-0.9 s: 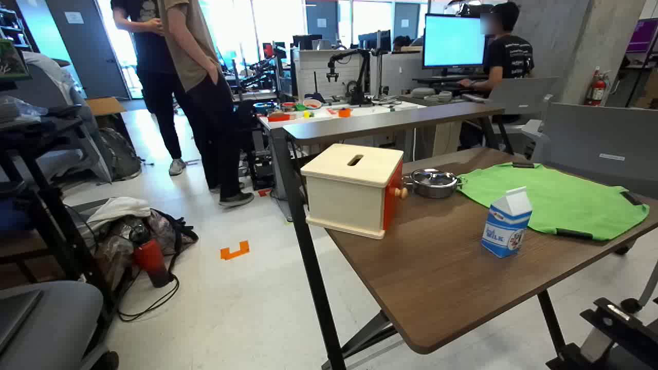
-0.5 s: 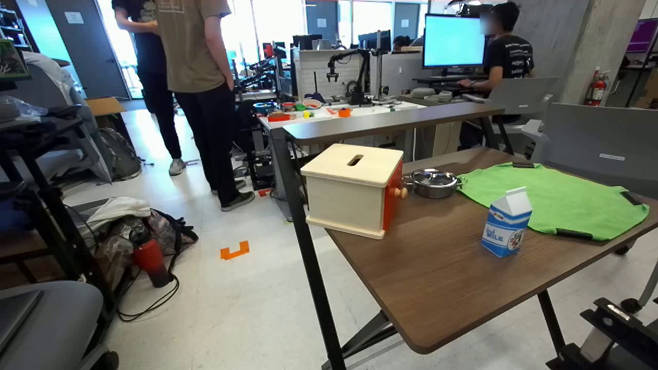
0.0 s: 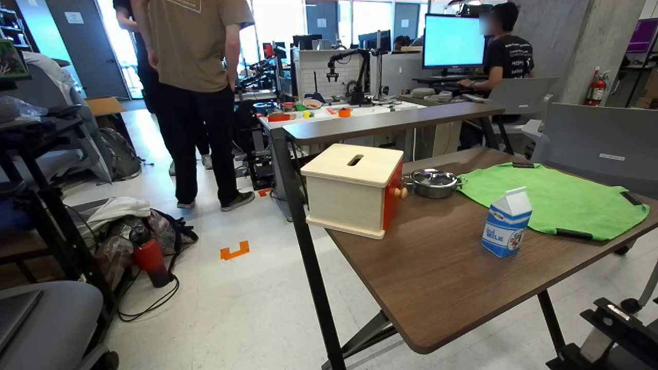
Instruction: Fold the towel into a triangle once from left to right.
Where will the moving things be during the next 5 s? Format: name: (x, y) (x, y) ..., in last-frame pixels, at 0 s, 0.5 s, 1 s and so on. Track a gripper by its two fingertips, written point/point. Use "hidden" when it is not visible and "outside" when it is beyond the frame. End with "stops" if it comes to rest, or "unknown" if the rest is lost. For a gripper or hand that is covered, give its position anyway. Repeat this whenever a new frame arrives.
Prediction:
gripper: outside outside outside outside outside outside outside outside outside (657, 180)/outside (627, 220)/outside

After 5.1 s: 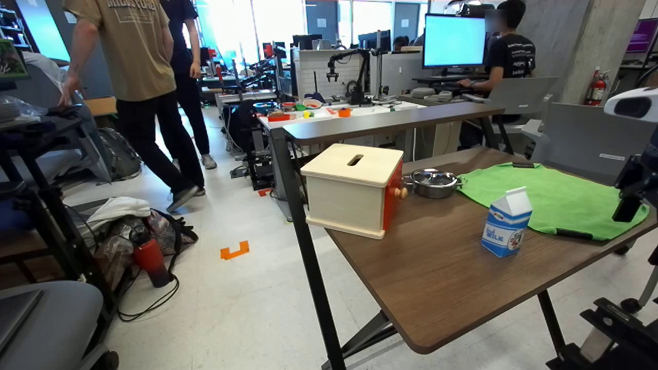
green towel: (553, 199) (553, 199) (553, 199) (553, 199) (554, 199) (557, 192) (568, 181) (570, 183) (567, 187) (564, 180) (561, 184)
gripper: (622, 222)/outside (579, 221)/(599, 255) (551, 220)/(564, 248) (547, 226)/(550, 235) (549, 226)/(551, 230) (564, 194)/(564, 197) (580, 158)/(580, 161) (592, 163)/(592, 165) (568, 170)/(568, 173) (551, 155)/(552, 157) (542, 157)/(547, 166)

